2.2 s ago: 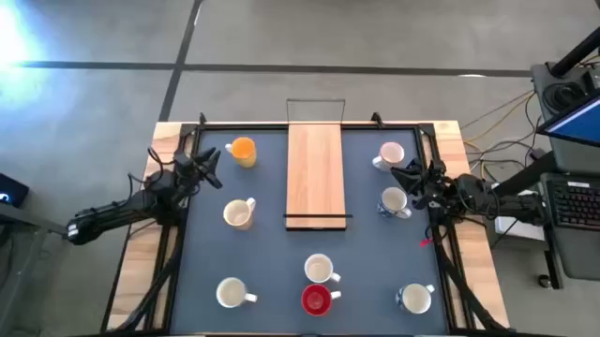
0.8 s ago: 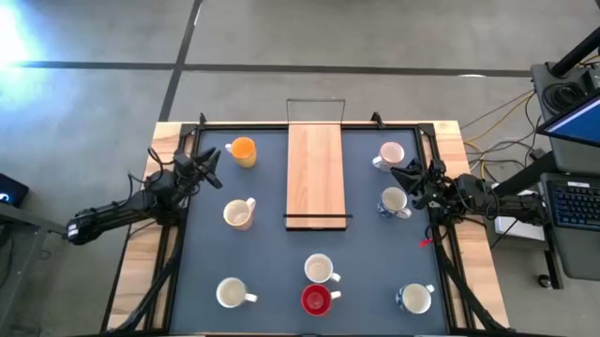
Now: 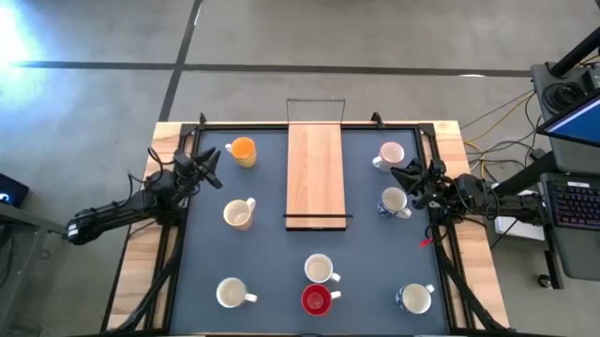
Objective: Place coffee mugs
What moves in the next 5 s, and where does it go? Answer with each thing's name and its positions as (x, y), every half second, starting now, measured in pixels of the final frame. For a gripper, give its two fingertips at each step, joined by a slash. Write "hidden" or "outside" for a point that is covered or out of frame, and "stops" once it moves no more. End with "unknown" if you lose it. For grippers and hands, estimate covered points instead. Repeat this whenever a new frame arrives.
pale pink patterned mug: (389, 156) (389, 156) (389, 156) (389, 156) (389, 156) (389, 156) (382, 151) (373, 144) (364, 137) (350, 134) (340, 133)
robot's right gripper: (386, 173)/(386, 171) (387, 169)/(387, 167) (385, 160)/(386, 159) (381, 160)/(383, 159) (376, 152)/(384, 150) (380, 162)/(389, 158) (385, 166)/(391, 161) (385, 164)/(385, 164) (362, 143)/(362, 143) (344, 144)/(344, 144) (332, 141)/(332, 141)

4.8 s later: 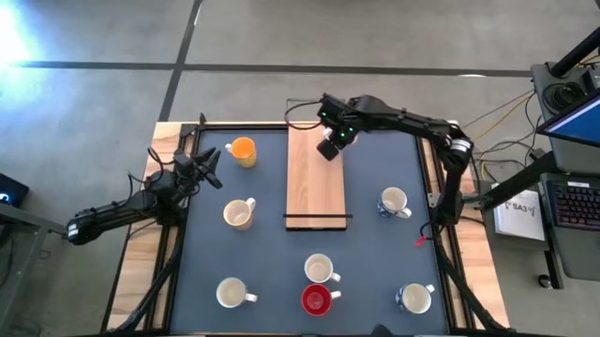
pale pink patterned mug: (342, 134) (336, 132) (335, 132) (335, 134) (331, 133) stops
robot's left gripper: (217, 149)/(220, 151) (217, 149)/(220, 151) (217, 149)/(220, 151) (217, 149)/(220, 151) (217, 149)/(220, 151) (217, 149)/(220, 151) (217, 149)/(220, 151) (215, 147)/(219, 149) (214, 146)/(218, 148) (224, 153)/(227, 156) (232, 163)/(235, 167)
robot's right gripper: (336, 142)/(336, 142) (329, 137)/(329, 137) (328, 137)/(329, 136) (325, 136)/(328, 134) (321, 131)/(323, 130) (322, 128)/(323, 127) (324, 122)/(326, 120) (320, 129)/(322, 128) (319, 132)/(321, 130) (326, 136)/(328, 135) (345, 147)/(347, 145)

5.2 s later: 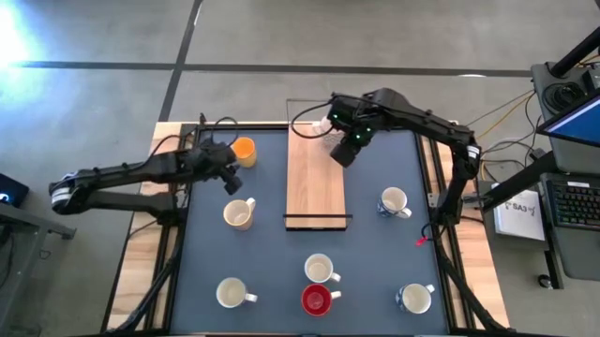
orange mug: (243, 152) (243, 152) (243, 152) (254, 152) (264, 145) (280, 139) (288, 137) (293, 137) (295, 137) stops
robot's left gripper: (237, 161)/(240, 165) (241, 161)/(243, 165) (245, 161)/(246, 166) (250, 168)/(250, 168) (268, 154)/(268, 154) (283, 149)/(283, 149) (291, 148)/(291, 148) (293, 147)/(293, 147) (295, 152)/(295, 153) (295, 152)/(295, 154) (302, 148)/(302, 154)
robot's right gripper: (349, 148)/(351, 145) (351, 149)/(354, 145) (360, 153)/(363, 150) (365, 151)/(368, 147) (368, 150)/(370, 147) (369, 148)/(371, 145) (374, 156)/(377, 153) stops

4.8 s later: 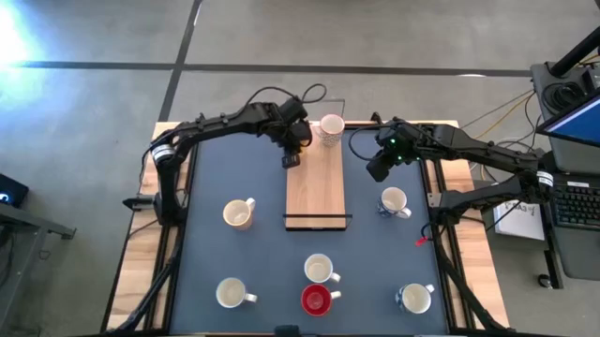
robot's left gripper: (301, 147)/(301, 152) (295, 147)/(295, 153) (285, 149)/(285, 155) (278, 137)/(279, 142) (288, 134)/(290, 139) (289, 131)/(291, 136) (277, 143)/(279, 148) (265, 182)/(268, 187) (249, 205)/(252, 210) (244, 217)/(248, 221) (250, 218)/(250, 218)

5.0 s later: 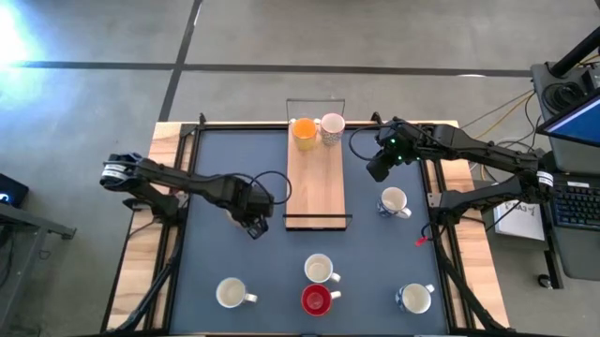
cream mug: (242, 213) hidden hidden hidden (302, 158) (301, 156) (302, 152) stops
robot's left gripper: (250, 218)/(250, 218) (264, 201)/(264, 201) (282, 181)/(282, 181) (296, 170)/(296, 170) (307, 161)/(307, 162) (306, 159)/(308, 160) (310, 151)/(311, 153) (312, 153)/(313, 155) (310, 151)/(312, 153) (303, 151)/(306, 156) (269, 182)/(274, 189)

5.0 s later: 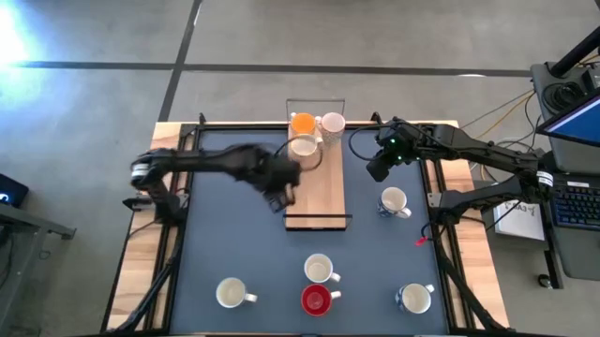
white mug: (233, 293) (233, 293) (233, 293) (233, 293) (239, 274) (245, 256) (259, 228) (273, 201) (286, 179) (298, 178) (304, 179)
robot's left gripper: (269, 182)/(274, 189) (239, 243)/(245, 249) (225, 272)/(230, 278) (220, 276)/(225, 283) (227, 277)/(227, 277) (238, 244)/(238, 244) (248, 205)/(248, 206) (261, 180)/(262, 181) (276, 168)/(277, 168) (288, 168)/(288, 168) (294, 168)/(295, 169)

